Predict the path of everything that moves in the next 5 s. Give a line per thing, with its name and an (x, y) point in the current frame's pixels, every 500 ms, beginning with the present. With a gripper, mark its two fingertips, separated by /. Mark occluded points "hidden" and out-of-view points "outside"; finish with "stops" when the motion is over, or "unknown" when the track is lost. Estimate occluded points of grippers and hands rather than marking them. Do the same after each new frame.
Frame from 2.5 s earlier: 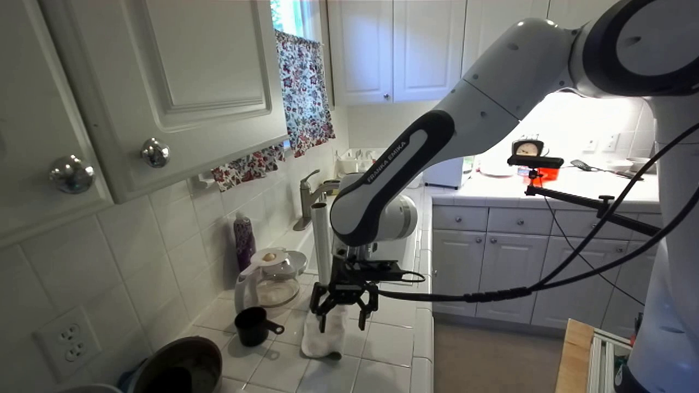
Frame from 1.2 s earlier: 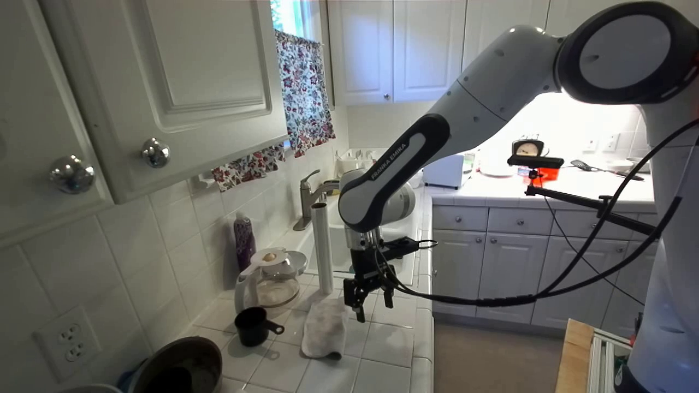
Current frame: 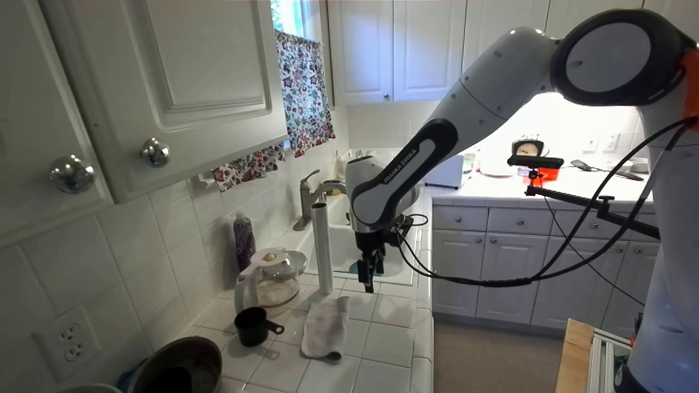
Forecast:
white cloth: (325, 327) (325, 327) (325, 327) (325, 327) (325, 327) (327, 327) (330, 326) (339, 318) (337, 325) (342, 334) (346, 337)
gripper: (380, 273)/(371, 291) (372, 269)/(367, 288) (367, 270)/(363, 290) (351, 284)/(347, 305) (343, 295)/(341, 312) (341, 304)/(340, 308) (345, 308)/(344, 310) (351, 289)/(351, 291) (344, 308)/(345, 310) (358, 326)/(358, 329) (365, 319)/(370, 333)

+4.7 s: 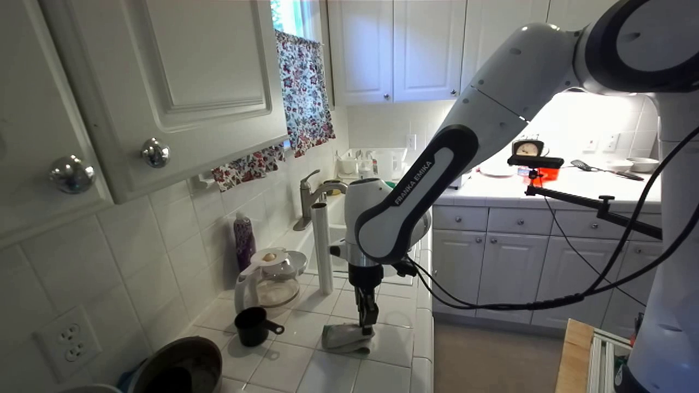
gripper: (364, 326)/(367, 333) (362, 309)/(369, 328) (365, 301)/(370, 316) (366, 307)/(367, 311) (361, 326)/(361, 326) (357, 331)/(357, 331) (360, 324)/(360, 324) (358, 321)/(358, 322) (356, 317)/(358, 325) (348, 312)/(355, 331) (346, 323)/(351, 337)

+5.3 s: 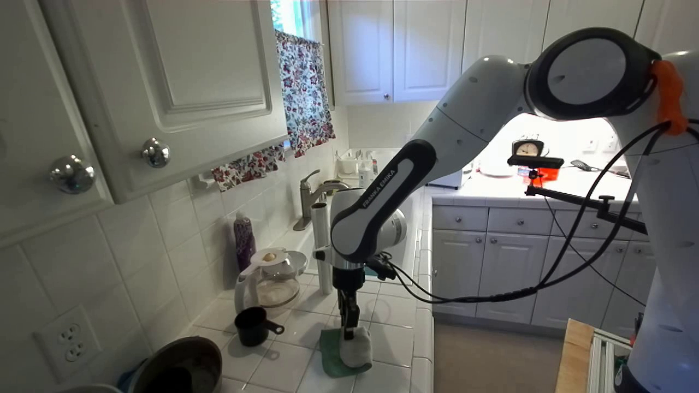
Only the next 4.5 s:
white cloth: (355, 347) (357, 334) (359, 311) (353, 322) (346, 333) stops
green cloth: (343, 354) (344, 339) (347, 313) (338, 325) (332, 339) stops
gripper: (346, 329)/(349, 338) (354, 321)/(354, 323) (355, 293)/(354, 294) (345, 311)/(345, 313) (335, 335)/(336, 337) (339, 343)/(340, 349) (338, 331)/(341, 349) (335, 309)/(338, 329) (368, 315)/(367, 327) (430, 351)/(430, 359)

